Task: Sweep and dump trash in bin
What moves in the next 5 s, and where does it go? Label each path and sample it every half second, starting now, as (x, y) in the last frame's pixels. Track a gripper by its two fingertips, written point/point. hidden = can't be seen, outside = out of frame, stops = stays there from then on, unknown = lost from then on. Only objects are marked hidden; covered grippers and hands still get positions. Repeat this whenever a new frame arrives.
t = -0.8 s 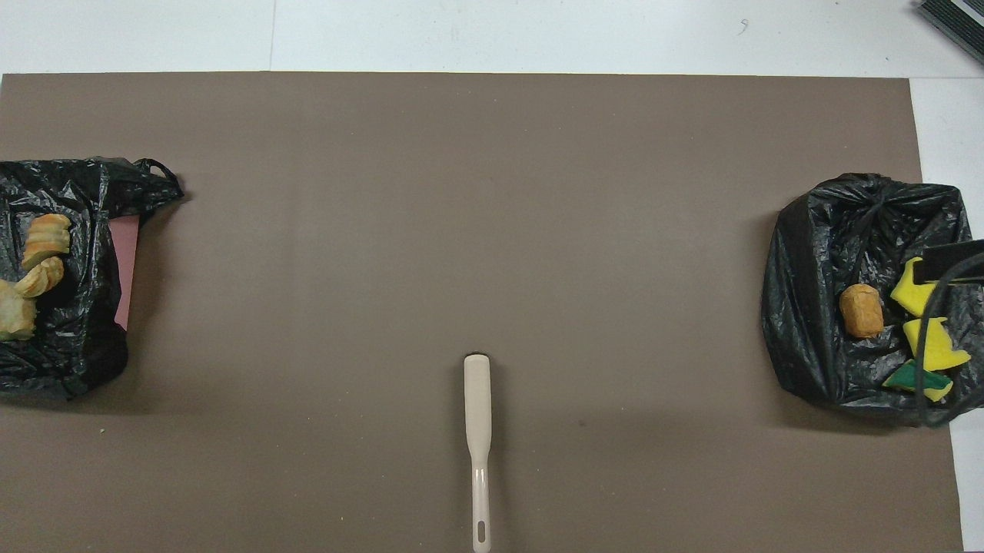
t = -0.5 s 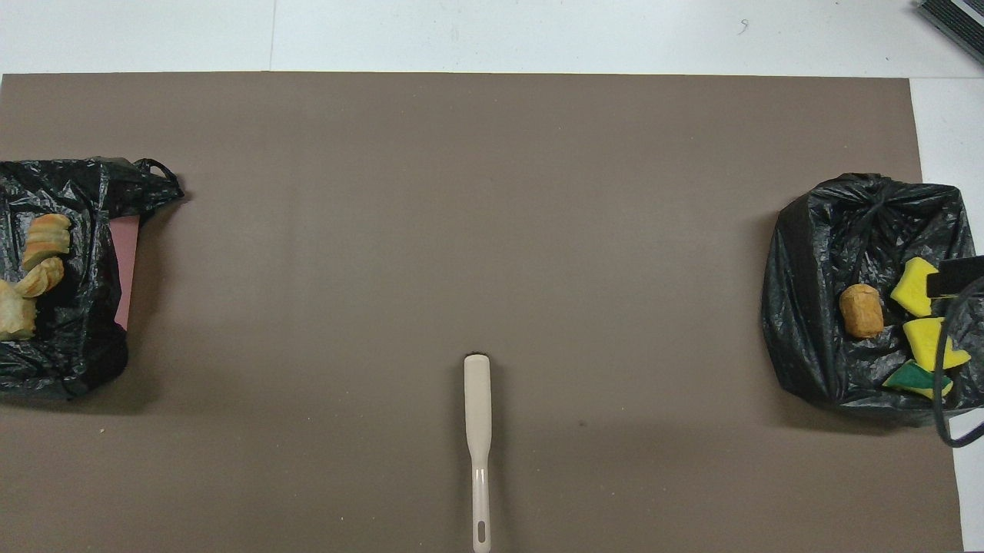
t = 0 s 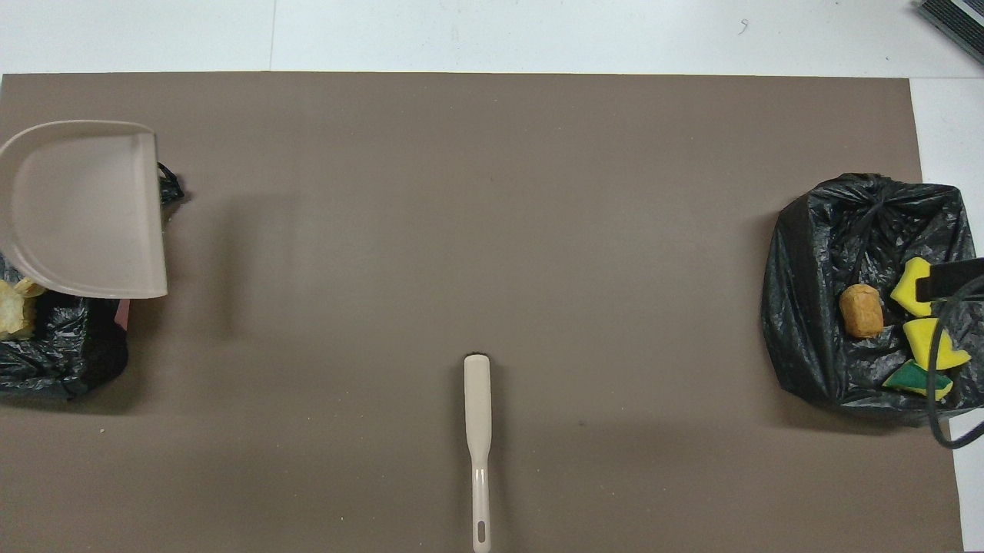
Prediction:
beige dustpan: (80, 209) (218, 200) (341, 194) (384, 204) (415, 222) (439, 227) (457, 228) stops
robot's left gripper: outside (124, 219)/(119, 195) (255, 226)/(243, 207) (329, 247)/(309, 235) (393, 278)/(372, 274) (448, 297)/(428, 296) (465, 297)/(426, 296) (447, 287)/(388, 287) (361, 246)/(298, 244) (234, 225)/(165, 215) (175, 243)/(97, 232)

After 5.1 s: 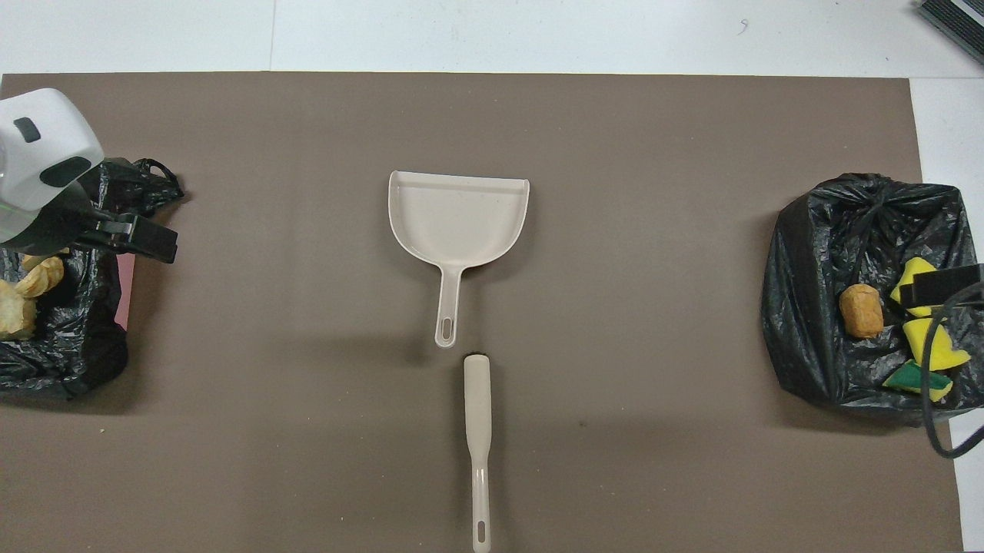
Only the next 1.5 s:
robot's left gripper: (167, 250)/(86, 240) (145, 269)/(62, 254) (137, 274)/(54, 260) (127, 270)/(44, 261)

